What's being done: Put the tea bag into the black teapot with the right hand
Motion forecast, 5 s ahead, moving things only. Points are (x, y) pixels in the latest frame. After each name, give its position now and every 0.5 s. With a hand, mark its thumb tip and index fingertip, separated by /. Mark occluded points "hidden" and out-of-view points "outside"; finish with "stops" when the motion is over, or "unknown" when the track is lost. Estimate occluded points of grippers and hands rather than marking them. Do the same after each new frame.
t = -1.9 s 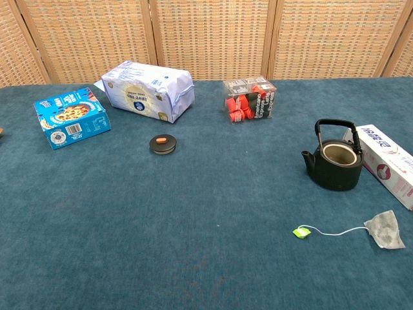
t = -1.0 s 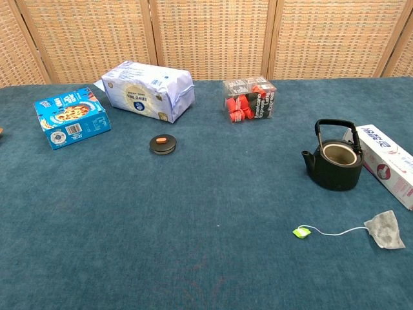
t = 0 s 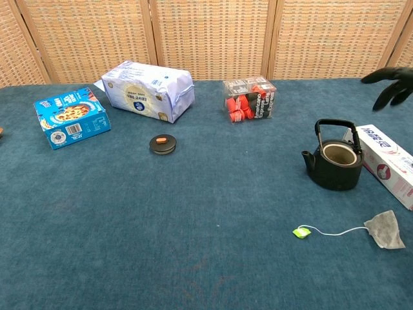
right robot hand: (412, 126)/(362, 81) (361, 185)/(325, 144) (344, 218)/(312, 184) (332, 235)/(305, 207) (321, 239)/(300, 215) (311, 240)/(296, 220) (305, 240)/(296, 223) (304, 233)/(297, 220) (299, 231)/(294, 223) (296, 231)/(296, 224) (295, 229)/(298, 223)

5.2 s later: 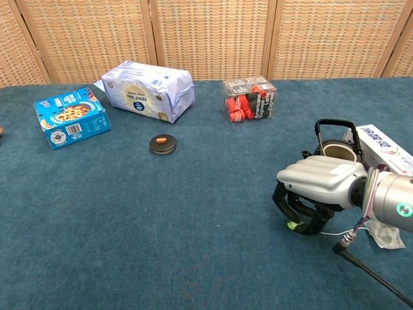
tea bag with green tag: (385, 230) (385, 230) (369, 222) (333, 200) (297, 168) (323, 152) (327, 132) (342, 132) (341, 139) (336, 151) (336, 154)
right robot hand: (295, 228)/(298, 222) (296, 214)/(299, 207) (312, 167)/(316, 160) (328, 132)/(333, 124) (335, 96)/(341, 88) (348, 69)/(356, 60) (367, 54)/(375, 45) (379, 52)/(388, 42) (376, 70)/(384, 61) (365, 95)/(371, 86) (339, 126)/(344, 118)

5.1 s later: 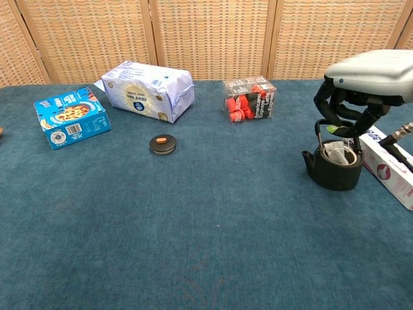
right robot hand: (334, 132)/(338, 125) (317, 152)/(317, 141) (300, 165)/(293, 144) (304, 151)/(296, 142) (337, 142)/(323, 147) (359, 144)/(346, 148) (348, 146)/(337, 151) (348, 149)/(336, 153) (351, 132)/(337, 136) (364, 93)/(350, 89) (381, 64)/(370, 48)

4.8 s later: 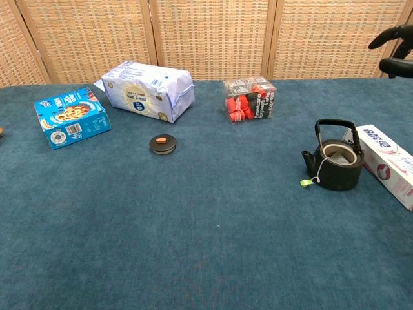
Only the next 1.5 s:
robot's right hand: (397, 65) outside outside outside

